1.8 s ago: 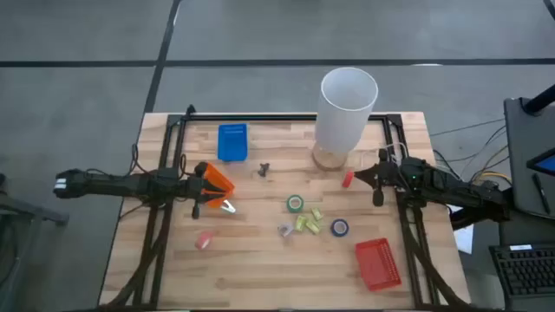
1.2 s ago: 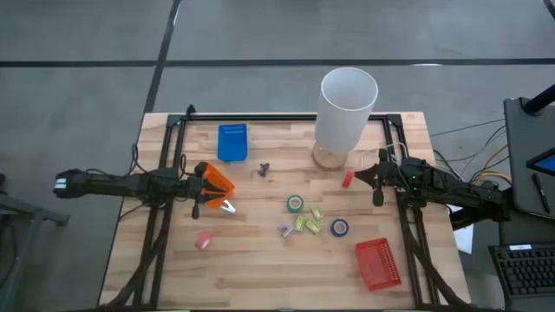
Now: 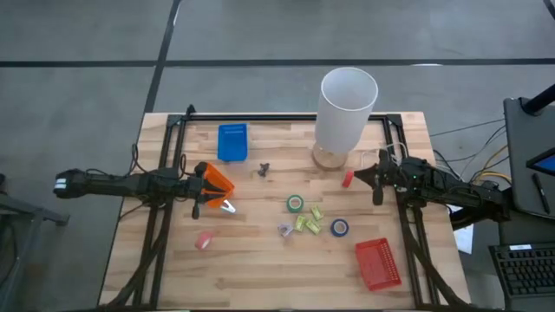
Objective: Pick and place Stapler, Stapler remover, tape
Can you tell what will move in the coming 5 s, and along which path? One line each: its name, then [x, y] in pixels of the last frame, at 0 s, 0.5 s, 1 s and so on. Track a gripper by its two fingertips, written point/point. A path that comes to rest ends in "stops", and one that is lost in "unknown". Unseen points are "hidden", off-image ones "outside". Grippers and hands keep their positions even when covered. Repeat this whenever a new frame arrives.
robot's left gripper: [225, 194]/[225, 197] [225, 194]/[225, 197] [225, 194]/[225, 197] [227, 187]/[227, 190] [224, 170]/[224, 172] [256, 177]/[256, 180] [288, 195]/[287, 202] [295, 202]/[293, 213] [295, 205]/[295, 207] [276, 183]/[276, 185] [249, 141]/[251, 143]
robot's right gripper: [353, 174]/[354, 173] [355, 162]/[355, 161] [355, 185]/[355, 184] [359, 179]/[358, 177] [359, 172]/[359, 171] [363, 172]/[362, 170] [358, 179]/[357, 178] stops

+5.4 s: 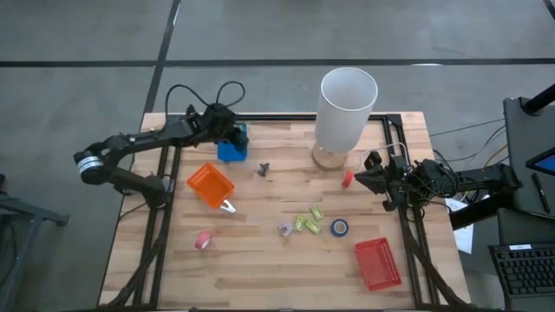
robot's left gripper: [242, 131]/[244, 132] [238, 137]/[240, 138] [239, 139]/[241, 141] [238, 139]/[241, 141] [234, 136]/[240, 139] [235, 130]/[242, 135] [257, 150]/[262, 158] [269, 173]/[272, 182] [269, 172]/[273, 181] [269, 175]/[273, 184] [270, 179]/[273, 189]
robot's right gripper: [355, 178]/[355, 177] [355, 178]/[354, 177] [355, 178]/[354, 177] [355, 179]/[354, 177] [355, 179]/[354, 177] [354, 179]/[354, 178] [347, 178]/[347, 177] [348, 175]/[349, 174] [343, 178]/[344, 177] [346, 181]/[350, 177] [346, 185]/[353, 181]

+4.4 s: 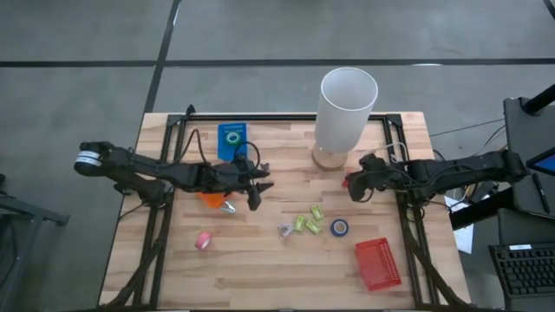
red tape roll: [348, 179] [347, 179] [347, 179] [340, 179] [335, 179] [335, 179] hidden [316, 185] [302, 188] [289, 192] [280, 192]
robot's left gripper: [269, 174]/[273, 183] [270, 179]/[273, 189] [270, 179]/[273, 188] [270, 178]/[273, 188] [269, 178]/[273, 187] [269, 178]/[273, 188] [267, 180]/[271, 189] [267, 180]/[270, 190] [270, 187]/[271, 199] [270, 181]/[272, 193] [272, 179]/[274, 191]
robot's right gripper: [345, 179]/[348, 176] [347, 185]/[354, 181] [343, 183]/[349, 180] [339, 180]/[341, 178] [334, 187]/[337, 183] [328, 187]/[334, 180] [326, 187]/[330, 182] [306, 191]/[307, 190] [291, 200]/[290, 198] [290, 201]/[289, 199] [281, 200]/[280, 198]

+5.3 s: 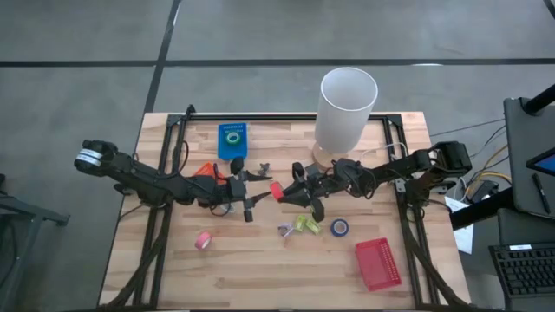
red tape roll: [277, 191] [274, 189] [273, 188] [263, 176] [243, 146] [234, 132] stops
robot's left gripper: [272, 177]/[274, 189] [273, 180]/[274, 183] [272, 181]/[273, 184] [261, 171]/[262, 174] [234, 139]/[236, 141] [221, 126]/[223, 127] [226, 132]/[228, 133] stops

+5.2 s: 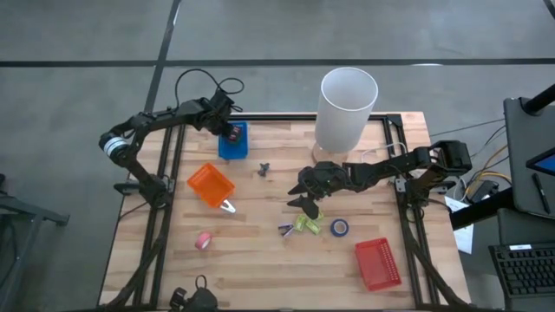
robot's left gripper: [223, 131]/[228, 133] [222, 130]/[228, 134] [230, 154]/[234, 159] [220, 207]/[223, 213] [203, 225]/[207, 230] [202, 224]/[210, 233] [197, 232]/[207, 242] [198, 233]/[208, 243] [201, 239]/[208, 248] [210, 241]/[215, 253] [213, 245]/[216, 255]

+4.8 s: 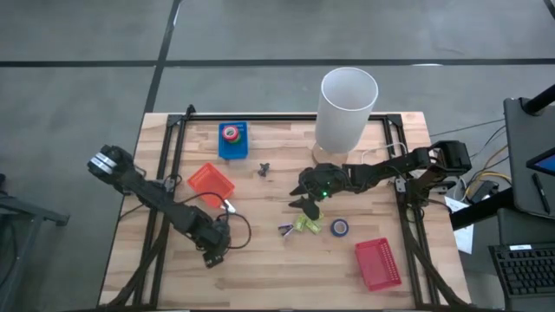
pink tape roll: hidden hidden hidden hidden [237, 137] [236, 142] [237, 146] hidden hidden [238, 149] [238, 149]
robot's left gripper: [210, 244]/[215, 256] [217, 246]/[218, 249] [235, 238]/[235, 242] [248, 182]/[248, 186] [238, 138]/[239, 140] [235, 150]/[236, 152] [234, 149]/[237, 153] [235, 147]/[239, 153] [262, 152]/[263, 160] [272, 211]/[267, 223] [272, 220]/[268, 232]
robot's right gripper: [289, 204]/[290, 195] [289, 205]/[290, 195] [290, 206]/[291, 197] [291, 207]/[292, 197] [291, 208]/[291, 199] [291, 208]/[291, 199] [291, 208]/[291, 199] [291, 210]/[292, 201] [301, 236]/[299, 227] [329, 241]/[332, 229] [337, 236]/[340, 225]

